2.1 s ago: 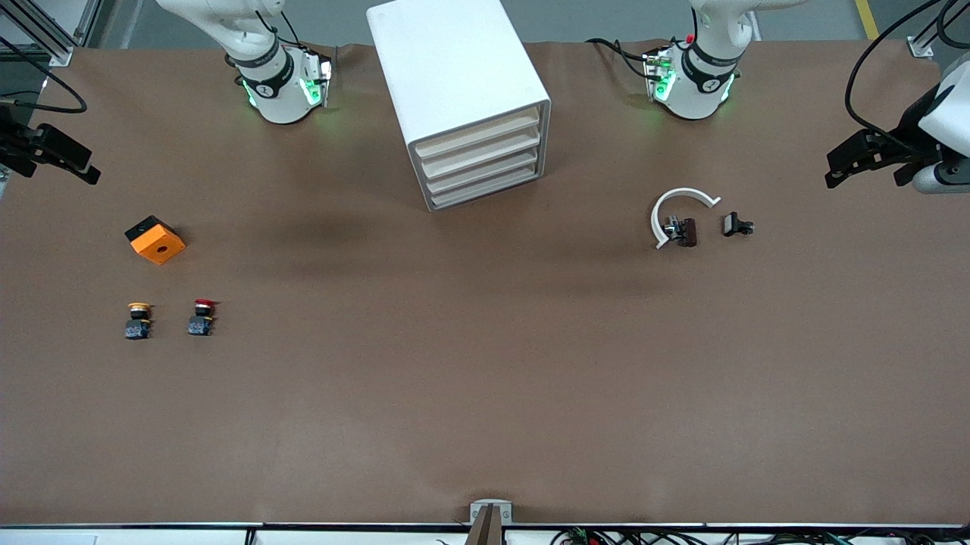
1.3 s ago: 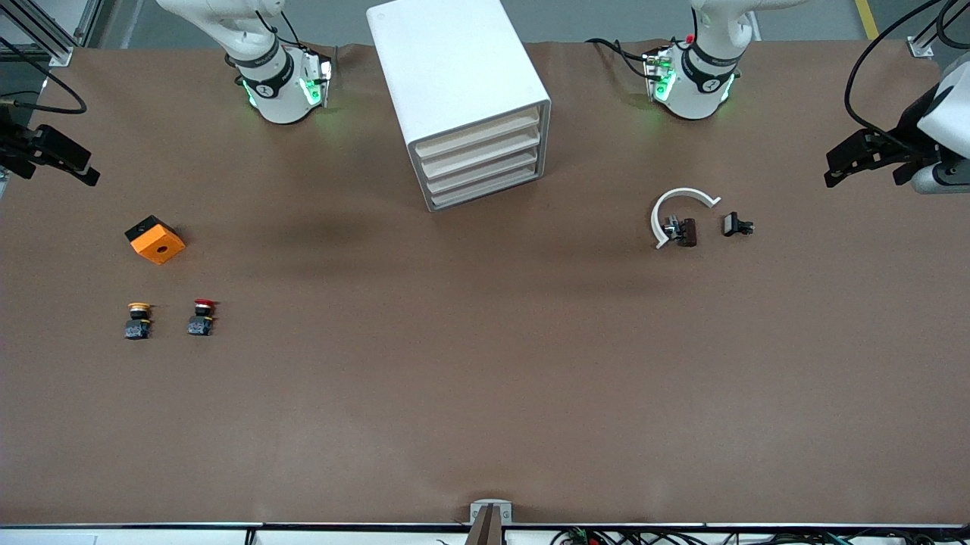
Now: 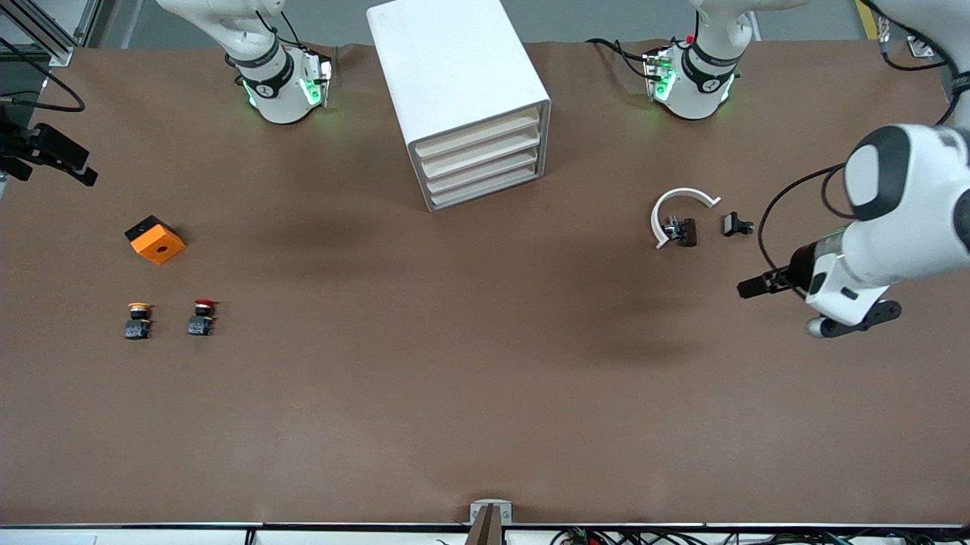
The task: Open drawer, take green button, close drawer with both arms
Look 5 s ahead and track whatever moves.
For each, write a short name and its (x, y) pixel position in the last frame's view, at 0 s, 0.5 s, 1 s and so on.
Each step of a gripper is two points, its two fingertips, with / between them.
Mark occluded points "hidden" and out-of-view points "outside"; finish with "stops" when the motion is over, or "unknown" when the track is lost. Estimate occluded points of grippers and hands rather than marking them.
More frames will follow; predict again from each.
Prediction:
robot's left gripper: (743, 290)/(787, 277) (693, 313)/(733, 294) (647, 315)/(681, 288) (599, 306)/(624, 272) (579, 306)/(596, 267) (573, 285)/(585, 245) (545, 244)/(556, 206) (545, 232)/(554, 193) (549, 228)/(557, 193) (547, 215)/(553, 185) (541, 213)/(545, 186)
robot's right gripper: (31, 176)/(92, 181) (26, 177)/(87, 182) (31, 186)/(91, 191) (36, 192)/(95, 197) (53, 206)/(110, 211) (74, 227)/(128, 232) (72, 231)/(126, 237) (58, 235)/(112, 242) stops

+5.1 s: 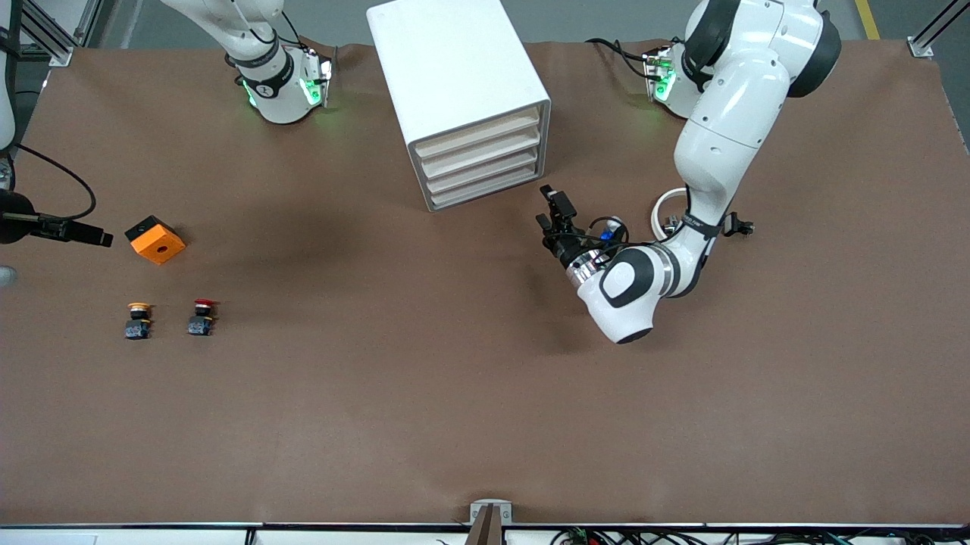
white drawer: (468, 133) (468, 133) (468, 133) (468, 133) (468, 133) (468, 133) (468, 133) (468, 134) (472, 143) (481, 163) (488, 179)
robot's left gripper: (538, 213)/(542, 186) (530, 209)/(532, 186) (524, 196)/(525, 182) (523, 174)/(523, 162) (530, 161)/(530, 151) (529, 155)/(528, 146) (528, 153)/(528, 149) (528, 153)/(528, 150) (534, 166)/(534, 163) (542, 183)/(542, 180) (553, 201)/(553, 197)
robot's right gripper: (59, 232)/(108, 240) (75, 235)/(124, 243) (79, 236)/(128, 243) (94, 236)/(143, 246) (117, 235)/(165, 249) (157, 232)/(203, 252) (181, 228)/(226, 251) stops

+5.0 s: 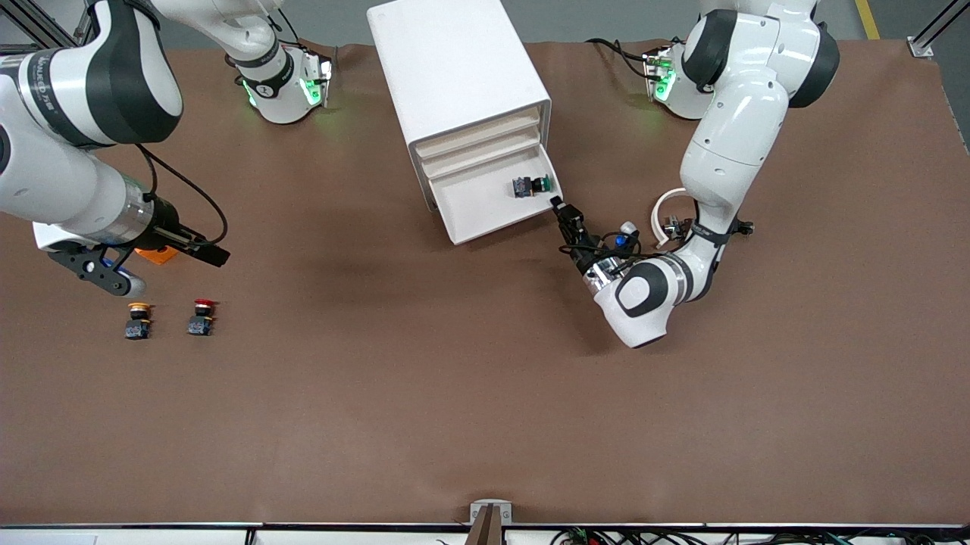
white drawer: (488, 179) (494, 193) (496, 199) stops
green button: (530, 186) (538, 197) (541, 205) stops
robot's left gripper: (553, 201)/(553, 197) (560, 213)/(560, 210) (564, 220)/(564, 215) (572, 233)/(572, 213) (576, 234)/(578, 211) (594, 234)/(598, 203) (618, 242)/(638, 202) (668, 252)/(703, 214) (665, 267)/(706, 235) (651, 275)/(693, 252) (655, 279)/(699, 261)
robot's right gripper: (179, 233)/(223, 257) (224, 219)/(258, 255) (337, 191)/(354, 236) (409, 168)/(423, 213) (472, 200)/(483, 243) (489, 199)/(500, 241) (513, 189)/(528, 227) (525, 182)/(539, 219) (525, 194)/(537, 230) (523, 196)/(535, 231) (529, 209)/(534, 225)

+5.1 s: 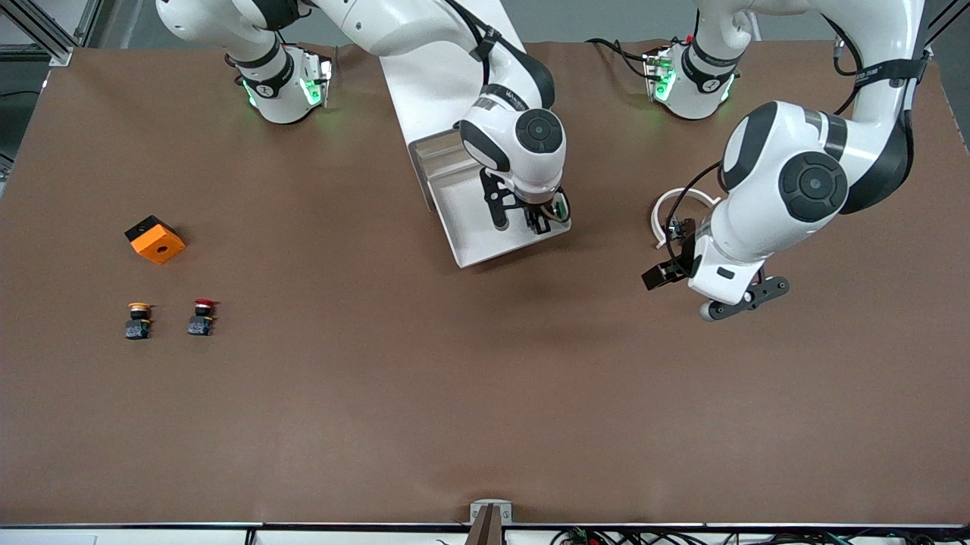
white drawer: (497, 201) (497, 201) (497, 201) (497, 201) (497, 201) (497, 201) (497, 201) (497, 200) (492, 189) (487, 178) (482, 167)
green button: (544, 210) (525, 219) (468, 228) (401, 251) (337, 285) (296, 303) (275, 309) (256, 315) stops
robot's left gripper: (650, 284)/(694, 267) (639, 287)/(684, 272) (633, 292)/(678, 281) (584, 294)/(627, 283) (541, 292)/(580, 276) (517, 285)/(556, 271) (501, 273)/(540, 262) (490, 270)/(529, 260) (488, 267)/(526, 256) (475, 254)/(512, 242) (466, 232)/(502, 219)
robot's right gripper: (530, 210)/(535, 226) (516, 223)/(525, 239) (441, 225)/(460, 237) (382, 262)/(403, 268) (315, 299)/(336, 301) (276, 318)/(296, 319) (252, 327)/(271, 328) (245, 326)/(263, 328) stops

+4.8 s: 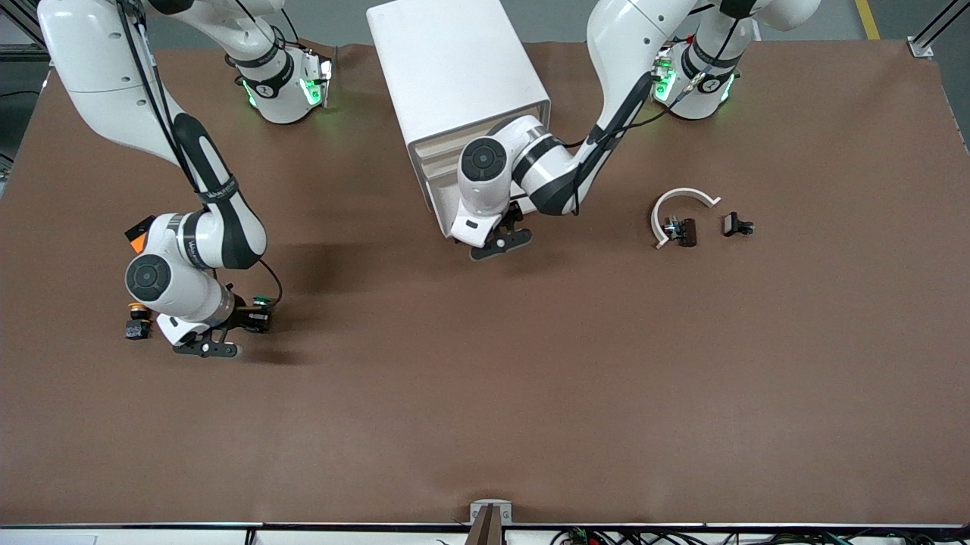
white drawer: (483, 171) (479, 159) (474, 148) (470, 138) stops
robot's left gripper: (468, 239)/(504, 226) (461, 225)/(497, 211) (455, 213)/(490, 200) (449, 204)/(484, 192) (444, 198)/(479, 186) (443, 197)/(478, 184) (443, 195)/(477, 182) (443, 194)/(478, 181) (444, 197)/(479, 183) (462, 237)/(497, 221) (505, 286)/(542, 269)
robot's right gripper: (247, 325)/(264, 326) (240, 325)/(260, 326) (227, 324)/(265, 327) (190, 298)/(235, 301) (121, 268)/(171, 275) (69, 258)/(124, 268) (62, 234)/(117, 243) (35, 228)/(93, 239) (12, 214)/(71, 227) (16, 186)/(76, 194) (11, 153)/(73, 159)

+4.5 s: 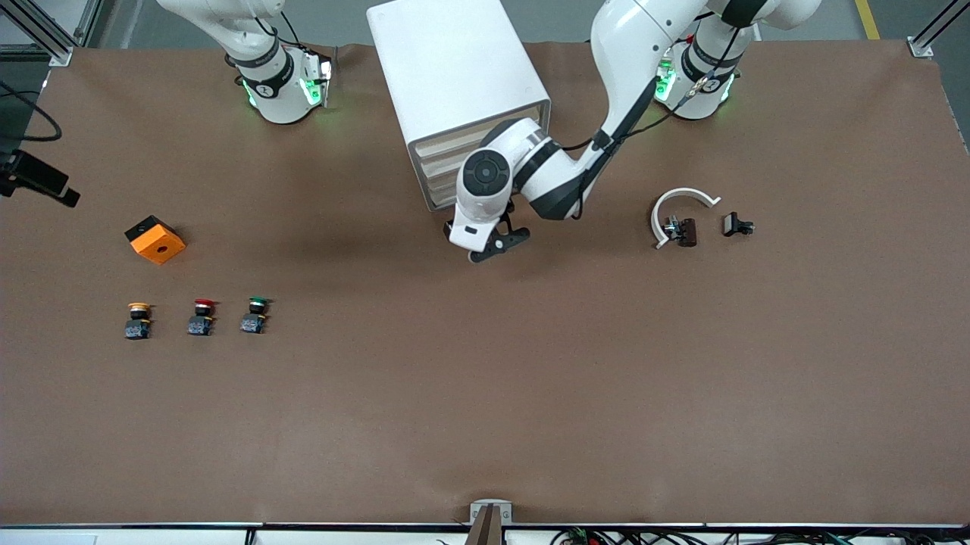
robot's left gripper: (459, 234)/(495, 217) (498, 280)/(535, 263) (597, 316)/(639, 306) (752, 311)/(799, 307) (810, 277)/(861, 275) (853, 250)/(909, 249) (859, 234)/(917, 234) (868, 211)/(929, 211) (854, 199)/(916, 199) (849, 195)/(912, 194) (846, 194)/(910, 194)
robot's right gripper: (15, 190)/(75, 199) (9, 154)/(71, 160) (13, 150)/(78, 156) (11, 156)/(76, 161) (19, 159)/(83, 165) (20, 162)/(83, 167) (22, 162)/(82, 167) (22, 162)/(83, 167) (26, 162)/(87, 167) stops

